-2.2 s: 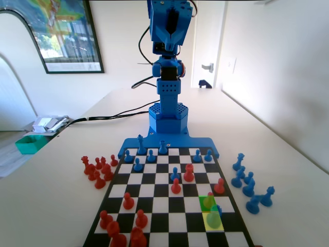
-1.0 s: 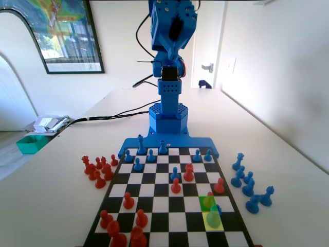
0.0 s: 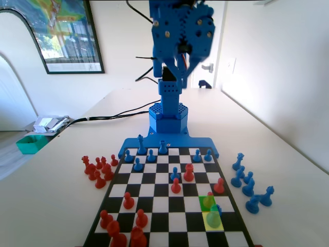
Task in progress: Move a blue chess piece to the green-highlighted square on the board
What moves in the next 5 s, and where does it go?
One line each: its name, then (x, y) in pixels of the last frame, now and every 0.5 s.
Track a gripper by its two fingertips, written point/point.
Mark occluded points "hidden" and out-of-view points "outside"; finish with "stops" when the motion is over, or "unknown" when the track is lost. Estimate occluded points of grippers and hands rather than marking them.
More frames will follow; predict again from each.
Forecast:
red pawn: (209, 201) (209, 201) (209, 201) (209, 201) (209, 201) (209, 201) (209, 201) (208, 200) (208, 200) (198, 193) (156, 178)
gripper: (176, 109)/(176, 109) (188, 153)/(188, 153) (206, 189)/(211, 188) (208, 205)/(216, 204) (203, 202)/(210, 201) (201, 204)/(208, 204) (203, 208)/(210, 208) (202, 208)/(208, 208) (202, 208)/(204, 208) (202, 210)/(204, 209) (159, 192)/(161, 193)

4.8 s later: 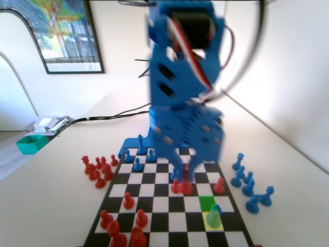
red pawn: (186, 185) (96, 164) (79, 169) (83, 173) (87, 177) (91, 182) stops
gripper: (182, 200)/(184, 200) (96, 176)/(97, 177) (81, 175)/(81, 176) (77, 185)/(77, 186) (88, 188)/(88, 188) (90, 187)/(94, 190) (80, 178)/(82, 181) (105, 184)/(111, 187) (186, 190)/(196, 191) (210, 207)/(219, 206) (206, 226)/(216, 225)

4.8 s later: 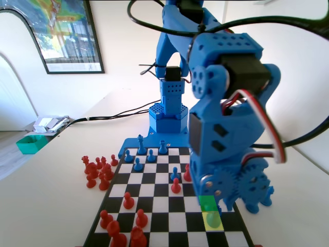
blue queen: (214, 217) (214, 217) (214, 217) (214, 217) (214, 215) (212, 207) (209, 200) (208, 196) (208, 197) stops
gripper: (210, 219)/(220, 218) (209, 230)/(219, 229) (208, 230)/(219, 229) (210, 226)/(219, 225) (211, 228)/(219, 227) (208, 228)/(212, 227) (203, 210)/(207, 210) (204, 204)/(208, 204) (205, 208)/(209, 208) (204, 209)/(210, 208) (203, 207)/(213, 207)

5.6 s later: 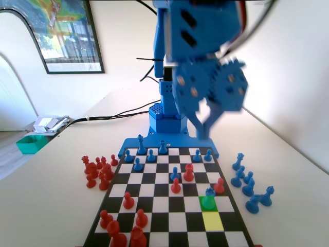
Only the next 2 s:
gripper: (197, 163)/(197, 163) (178, 85)/(178, 85) (169, 71)/(169, 71) (167, 70)/(167, 70) (165, 63)/(166, 63)

